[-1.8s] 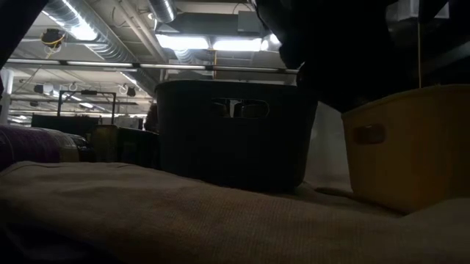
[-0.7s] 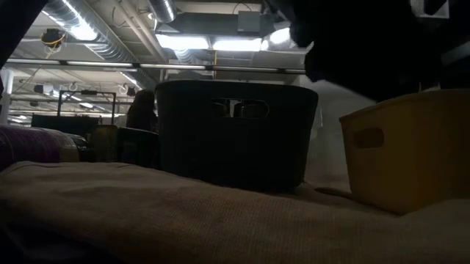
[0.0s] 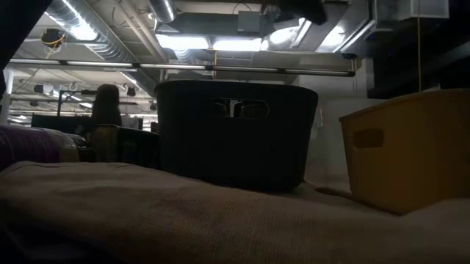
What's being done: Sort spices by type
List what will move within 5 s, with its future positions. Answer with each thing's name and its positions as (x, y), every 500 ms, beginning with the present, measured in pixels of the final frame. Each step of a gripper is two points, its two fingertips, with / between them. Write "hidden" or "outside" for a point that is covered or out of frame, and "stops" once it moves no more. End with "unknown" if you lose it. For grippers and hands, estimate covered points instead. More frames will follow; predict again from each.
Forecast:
small yellowish spice jar: hidden hidden hidden hidden hidden hidden hidden hidden hidden (272, 43) (240, 64)
robot's left gripper: (322, 23)/outside (303, 33)/(297, 16) (306, 24)/(299, 3) (308, 12)/outside (305, 13)/outside (304, 13)/outside (301, 5)/outside outside outside outside outside
robot's right gripper: outside outside outside outside outside outside outside outside outside/(441, 13) (296, 42)/(284, 36) (215, 50)/(216, 53)

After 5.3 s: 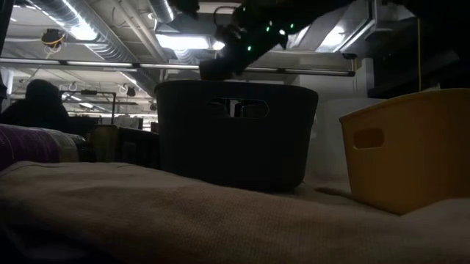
robot's left gripper: (198, 19)/(200, 11) (191, 69)/(190, 68) (193, 90)/(194, 90) (194, 108)/(196, 110) (194, 114)/(196, 117) (198, 116)/(201, 118) (199, 115)/(202, 118) (199, 112)/(202, 114) (169, 86)/(173, 81) (148, 70)/(151, 55) (127, 59)/(141, 43)
robot's right gripper: (204, 74)/(208, 76) (199, 94)/(205, 96) (197, 95)/(204, 98) (195, 109)/(204, 112) (197, 121)/(206, 123) (197, 122)/(206, 124) (197, 123)/(206, 124) (196, 108)/(204, 110) (214, 75)/(220, 79) (247, 49)/(247, 57) (284, 40)/(281, 51)

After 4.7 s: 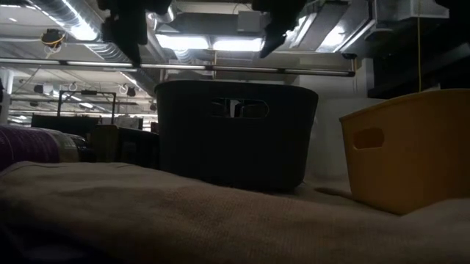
dark rectangular spice tin: (126, 148) (126, 148) (126, 148) (126, 148) (126, 148) (126, 148) (127, 127) (127, 101) (173, 40) hidden hidden
robot's left gripper: (141, 63)/(146, 48) (124, 69)/(140, 53) (119, 120)/(136, 113) (123, 124)/(142, 117) (117, 148)/(134, 149) (121, 147)/(130, 147) (120, 146)/(128, 146) (113, 103)/(119, 101) (160, 41)/(167, 36) outside outside
robot's right gripper: (264, 44)/(262, 53) (300, 41)/(295, 53) (332, 55)/(326, 68) (345, 67)/(337, 78) (354, 66)/(342, 78) (361, 60)/(348, 74) (361, 60)/(348, 74) (355, 53)/(343, 69) (314, 10)/(308, 30) outside outside

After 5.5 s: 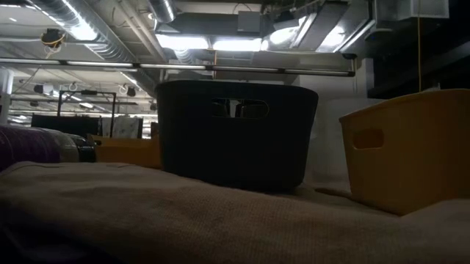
dark rectangular spice tin: hidden hidden hidden hidden (330, 76) (332, 99) (334, 117) hidden hidden hidden hidden
robot's right gripper: outside outside outside outside/(317, 0) (315, 69)/(313, 73) (316, 99)/(314, 102) (304, 111)/(303, 114) (299, 129)/(298, 130) stops

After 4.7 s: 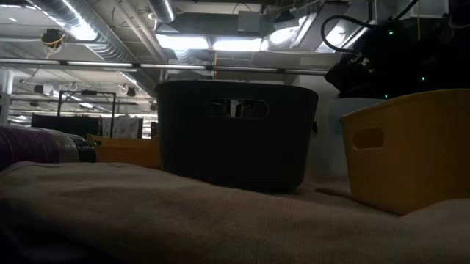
robot's left gripper: outside outside outside outside outside (248, 11)/outside (170, 28)/outside (20, 48)/(47, 21) outside/(17, 109) outside/(29, 117) outside/(32, 161)
robot's right gripper: (300, 130)/(298, 132) (300, 130)/(298, 132) (301, 130)/(298, 133) (304, 136)/(301, 139) (315, 143)/(311, 143) (335, 121)/(329, 122) (356, 120)/(346, 121) stops

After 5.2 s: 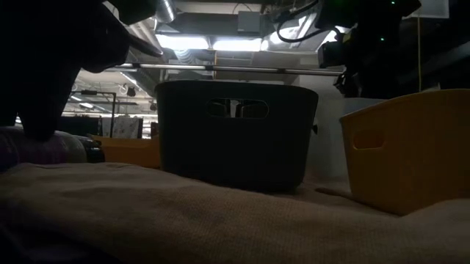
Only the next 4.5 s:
purple-labelled spice bottle with black cap: (40, 150) (43, 150) (46, 150) (49, 151) (52, 148) (60, 108) (76, 56) (124, 29) (182, 14) (209, 55)
robot's left gripper: (3, 171)/(40, 164) (3, 172)/(36, 166) (16, 169)/(43, 163) (23, 179)/(64, 170) (29, 192)/(55, 187) (74, 137)/(92, 125) (101, 81)/(112, 64) (159, 42)/(168, 22) (207, 7)/outside (227, 53)/(242, 41)
robot's right gripper: (357, 120)/(347, 121) (357, 120)/(347, 121) (357, 120)/(348, 121) (358, 120)/(348, 121) (358, 120)/(349, 121) (358, 119)/(348, 121) (337, 85)/(330, 91) (291, 40)/(285, 58) (240, 12)/(237, 34) (231, 26)/(235, 44)

